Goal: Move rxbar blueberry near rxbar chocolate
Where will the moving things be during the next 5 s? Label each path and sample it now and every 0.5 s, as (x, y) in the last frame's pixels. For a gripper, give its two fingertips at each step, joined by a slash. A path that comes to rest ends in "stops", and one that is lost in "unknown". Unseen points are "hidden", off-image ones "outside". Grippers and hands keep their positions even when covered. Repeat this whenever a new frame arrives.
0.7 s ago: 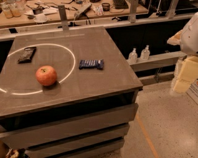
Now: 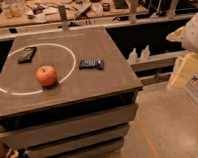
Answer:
blue snack bar: (91, 64) (91, 64) (91, 64) (91, 64) (91, 64) (91, 64) (91, 64) (91, 64) (90, 65) (87, 63) (79, 54)
robot gripper: (170, 89)/(167, 38) (161, 79)/(159, 31) (153, 69)/(151, 25) (136, 69)/(137, 30) (119, 70)/(118, 36) (110, 73)/(109, 43) (105, 75)/(103, 48) (100, 74)/(99, 53) (94, 69)/(93, 60) (91, 65)/(90, 57) (83, 56)/(83, 48)

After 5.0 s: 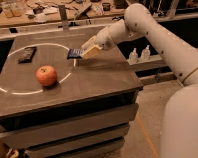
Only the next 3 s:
blue snack bar: (79, 54) (66, 48) (53, 43) (55, 50) stops
robot gripper: (83, 56)/(83, 48) (69, 50)/(69, 41) (55, 43)/(56, 35) (47, 41)/(47, 39) (41, 46)/(42, 44) (52, 42)/(58, 31) (62, 37)/(73, 18)

